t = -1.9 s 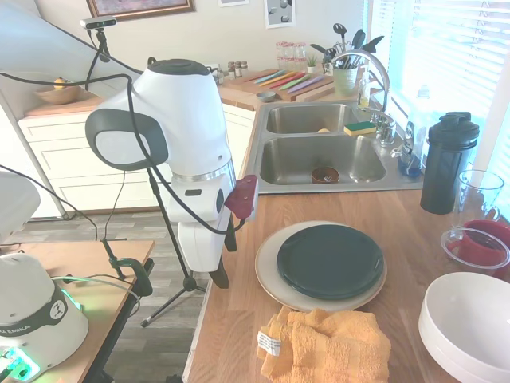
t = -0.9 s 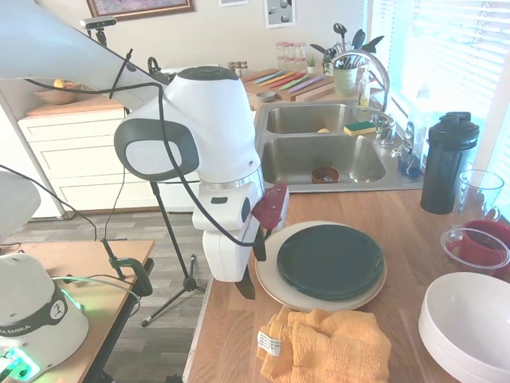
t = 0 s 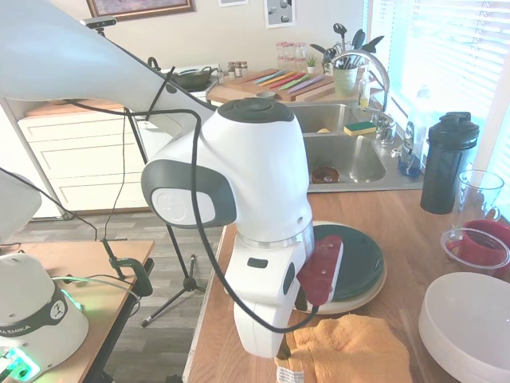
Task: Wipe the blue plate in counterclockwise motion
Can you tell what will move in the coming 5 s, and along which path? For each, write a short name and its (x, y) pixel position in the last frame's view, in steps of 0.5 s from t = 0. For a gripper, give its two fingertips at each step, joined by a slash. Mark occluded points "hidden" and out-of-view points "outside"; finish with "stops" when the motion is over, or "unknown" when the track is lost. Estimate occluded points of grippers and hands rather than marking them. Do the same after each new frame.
orange towel: (345, 364) (347, 364) (348, 365) (359, 362) (366, 358) (366, 354) (364, 349) (353, 342) (348, 346) (334, 298) (318, 243)
gripper: (286, 362)/(302, 313) (274, 363)/(295, 307) outside/(304, 341) outside/(314, 349) (305, 374)/(322, 322) (307, 372)/(323, 321) (311, 349)/(320, 317) (301, 324)/(304, 316) (295, 332)/(295, 332) (284, 301)/(284, 301) (266, 209)/(266, 209)

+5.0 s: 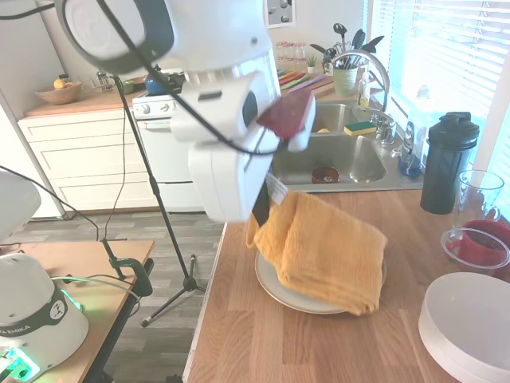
orange towel: (320, 250) (304, 181) (301, 173) (309, 207) (320, 226) (330, 232) (341, 239) (326, 246) (311, 254) (322, 258) (335, 256)
gripper: (268, 218)/(268, 218) (261, 153)/(261, 153) (267, 166)/(267, 166) (282, 201)/(282, 201) (290, 232)/(290, 232) (301, 248)/(301, 248) (308, 225)/(308, 225) (286, 225)/(286, 225) (274, 254)/(274, 254) (280, 269)/(280, 269) (300, 264)/(300, 264)

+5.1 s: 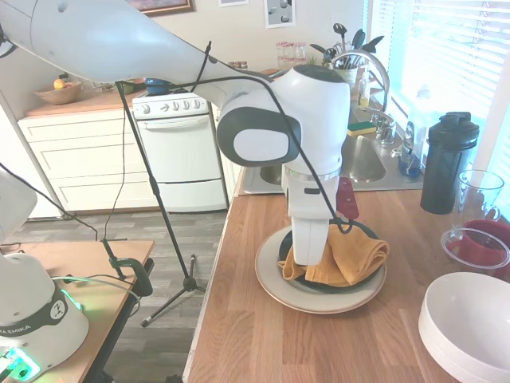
orange towel: (337, 255) (338, 243) (339, 231) (317, 235) (315, 256) (329, 260) (335, 245) (341, 230) (325, 235) (303, 246) (308, 243)
gripper: (302, 260)/(302, 260) (308, 231)/(308, 231) (305, 225)/(305, 225) (281, 236)/(281, 236) (278, 259)/(278, 259) (294, 268)/(294, 268) (316, 247)/(316, 247) (312, 222)/(312, 222) (283, 221)/(283, 221) (265, 243)/(265, 243) (273, 270)/(273, 270)

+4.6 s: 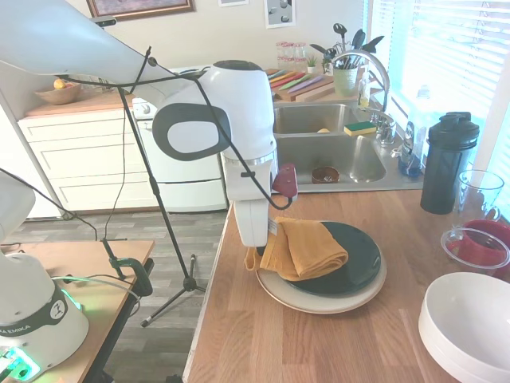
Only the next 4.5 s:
orange towel: (299, 248) (311, 241) (323, 234) (330, 222) (316, 186) (277, 167) (249, 164) (251, 178) (253, 193) (255, 205)
gripper: (264, 249)/(264, 249) (280, 268)/(280, 268) (301, 243)/(301, 243) (300, 215)/(300, 215) (284, 179)/(284, 179) (246, 166)/(246, 166) (224, 163)/(224, 163) (223, 180)/(223, 180) (227, 199)/(227, 199) (234, 204)/(234, 204)

